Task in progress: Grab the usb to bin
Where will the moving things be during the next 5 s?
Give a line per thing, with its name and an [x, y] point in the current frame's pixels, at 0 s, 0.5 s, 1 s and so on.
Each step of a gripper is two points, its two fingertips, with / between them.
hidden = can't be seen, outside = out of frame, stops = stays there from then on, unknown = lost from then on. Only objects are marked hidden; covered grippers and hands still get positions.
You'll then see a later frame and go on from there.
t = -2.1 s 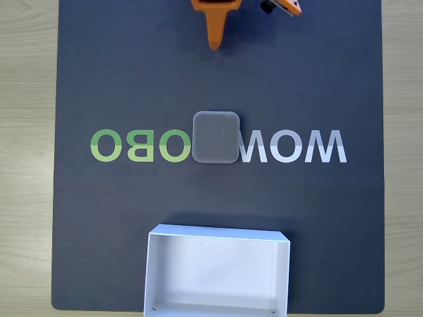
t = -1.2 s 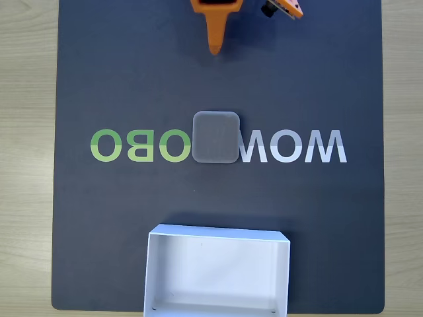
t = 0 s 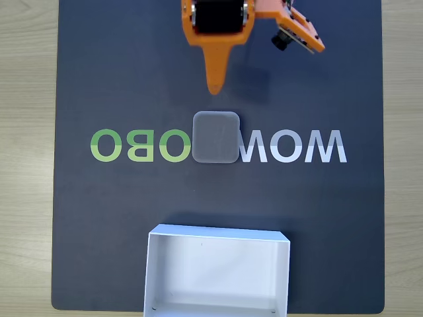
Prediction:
gray rounded USB case: [216, 137] [216, 137] [216, 137] [216, 137] [216, 137] hidden hidden hidden [224, 186] [211, 251] [194, 291]
gripper: [216, 90]/[216, 92] [216, 101]/[222, 155] [215, 87]/[223, 171] [205, 85]/[216, 159] [208, 102]/[219, 169] [215, 107]/[226, 171] [216, 119]/[220, 158] [216, 121]/[219, 158] [223, 171]/[231, 225] [205, 215]/[210, 280] [196, 286]/outside

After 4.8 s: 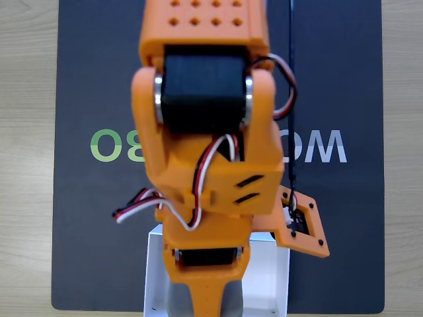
gray rounded USB case: [205, 286] [187, 294] [207, 284] [219, 278] stops
gripper: [208, 260]/outside [190, 290]/outside [210, 258]/outside [211, 256]/outside [208, 96]/[206, 110] [222, 65]/[222, 65] [219, 42]/[219, 42] stops

